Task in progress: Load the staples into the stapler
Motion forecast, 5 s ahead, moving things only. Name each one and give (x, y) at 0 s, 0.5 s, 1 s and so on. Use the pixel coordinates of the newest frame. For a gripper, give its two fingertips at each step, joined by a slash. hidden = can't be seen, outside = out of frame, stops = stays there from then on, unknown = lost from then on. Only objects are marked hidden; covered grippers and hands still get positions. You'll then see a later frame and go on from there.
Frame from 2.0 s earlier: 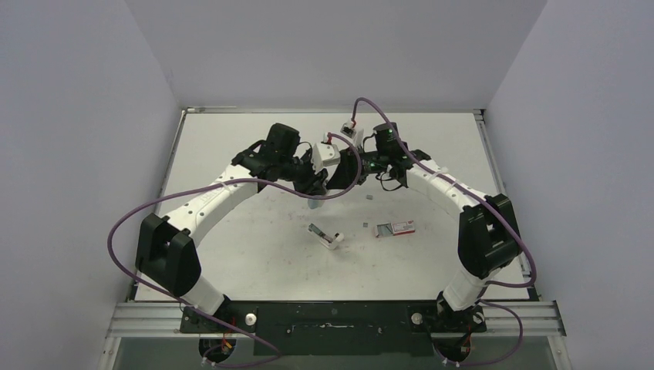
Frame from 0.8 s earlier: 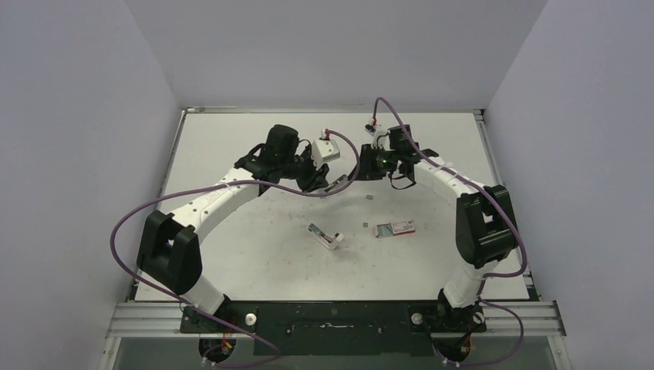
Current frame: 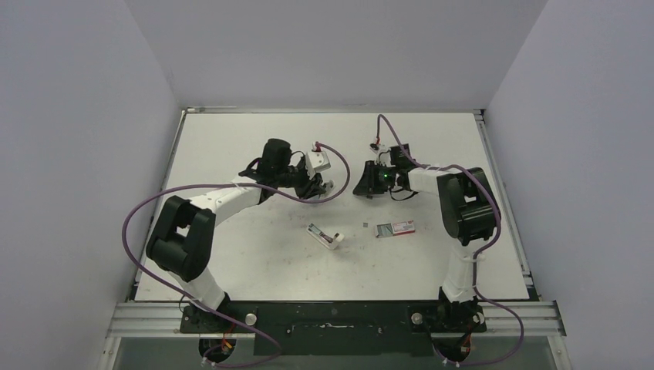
light blue stapler: (323, 190) (323, 190) (323, 190) (323, 190) (324, 190) (332, 187) (338, 185) (339, 183) (340, 181) (331, 189) (320, 199)
robot's left gripper: (323, 183)/(326, 190) (324, 183)/(326, 190) (324, 183)/(326, 191) (324, 183)/(327, 190) (324, 180)/(326, 187) (319, 177)/(321, 184) (322, 173)/(324, 181) (323, 175)/(326, 182) (321, 175)/(324, 182) (321, 174)/(324, 182) (309, 181)/(312, 188)
robot's right gripper: (354, 192)/(358, 192) (341, 181)/(354, 178) (324, 181)/(337, 176) (324, 189)/(336, 185) (332, 185)/(336, 184) (345, 177)/(348, 179) (351, 174)/(353, 177) (354, 175)/(356, 178) (361, 170)/(363, 173) (359, 170)/(362, 172) (354, 164)/(365, 167)

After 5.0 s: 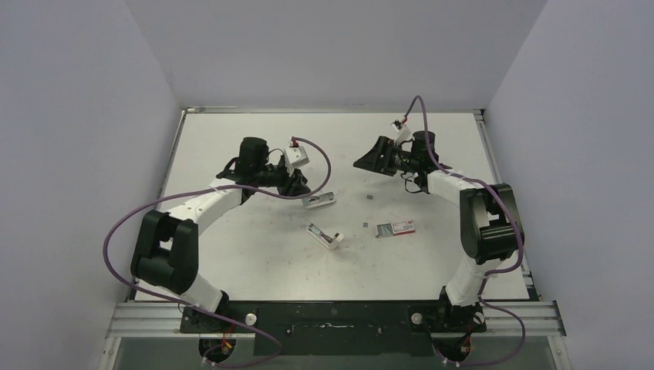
light blue stapler: (319, 200) (308, 209) (302, 219) (300, 227) (300, 235) (300, 238) (300, 241) (302, 238) (305, 224) (317, 210) (326, 205)
robot's left gripper: (308, 182)/(311, 189) (291, 193)/(294, 200) (288, 206)/(291, 213) (286, 208)/(290, 217) (284, 203)/(292, 221) (295, 216)/(292, 242) (300, 218)/(291, 235) (297, 235)/(290, 244) (293, 225)/(287, 236) (311, 203)/(307, 213) (318, 203)/(315, 212)
robot's right gripper: (354, 164)/(366, 167) (359, 176)/(374, 174) (362, 189)/(377, 184) (363, 190)/(378, 185) (354, 188)/(367, 181) (352, 186)/(366, 179) (360, 187)/(373, 181) (359, 188)/(372, 184) (350, 180)/(360, 172) (347, 183)/(349, 168) (343, 201)/(341, 188)

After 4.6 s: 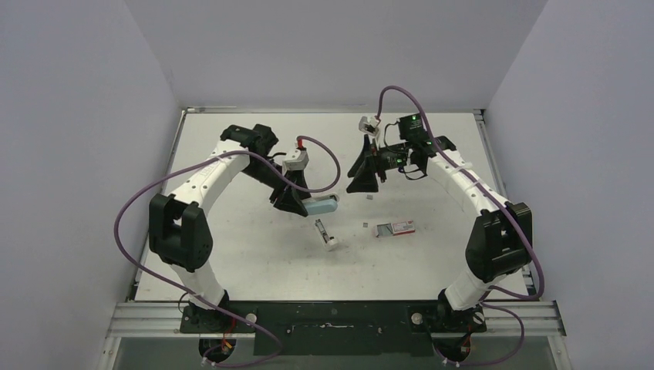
light blue stapler: (321, 205) (328, 204) (327, 204) (329, 200) (337, 195) stops
robot's left gripper: (312, 204)/(309, 213) (319, 203)/(316, 212) (319, 203)/(317, 212) (320, 202)/(318, 211) (329, 196)/(327, 203) (335, 195)/(331, 204) (334, 197)/(331, 209) (323, 183)/(322, 196) (320, 183)/(319, 196) (333, 183)/(331, 201) (350, 188)/(342, 207)
robot's right gripper: (346, 189)/(347, 175) (342, 202)/(341, 189) (340, 197)/(340, 194) (341, 194)/(342, 191) (348, 190)/(350, 188) (353, 195)/(354, 194) (353, 197)/(359, 193) (347, 204)/(352, 196) (347, 202)/(348, 200) (352, 197)/(354, 196) (353, 197)/(354, 197)

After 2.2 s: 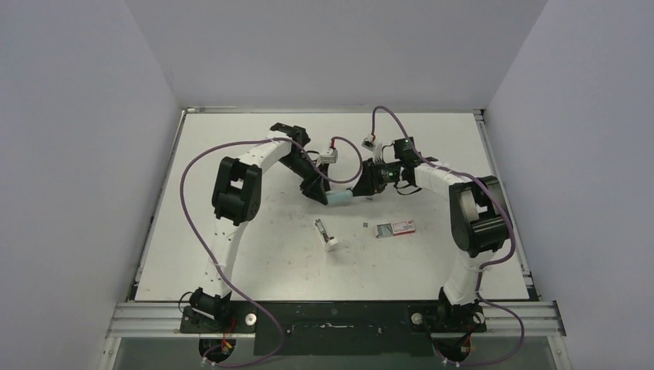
robot's left gripper: (331, 196)/(329, 203) (336, 194)/(332, 205) (332, 189)/(330, 202) (320, 184)/(320, 197) (320, 181)/(320, 195) (344, 186)/(339, 205) (355, 193)/(347, 212) (356, 199)/(352, 206) (355, 195)/(353, 203) (347, 184)/(347, 192) (335, 175)/(337, 182)

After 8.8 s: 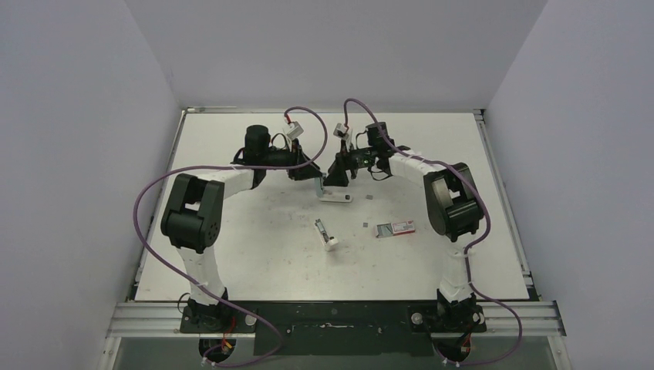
light blue stapler: (331, 193) (329, 200) (332, 201) (337, 200) (343, 195) (346, 198) (347, 201) (347, 203) (344, 201) (341, 202) (338, 204)
robot's left gripper: (320, 169)/(322, 173) (321, 172)/(323, 176) (322, 176)/(324, 180) (318, 177)/(320, 181) (316, 178)/(316, 178) (335, 170)/(337, 183) (344, 183)/(343, 194) (344, 185)/(344, 191) (337, 184)/(338, 190) stops
robot's right gripper: (323, 183)/(327, 172) (321, 186)/(322, 181) (323, 190)/(324, 187) (331, 192)/(333, 188) (341, 191)/(343, 187) (342, 193)/(344, 189) (343, 195)/(344, 192) (344, 196)/(346, 193) (348, 196)/(349, 193) (348, 198)/(350, 194) (343, 200)/(347, 196)

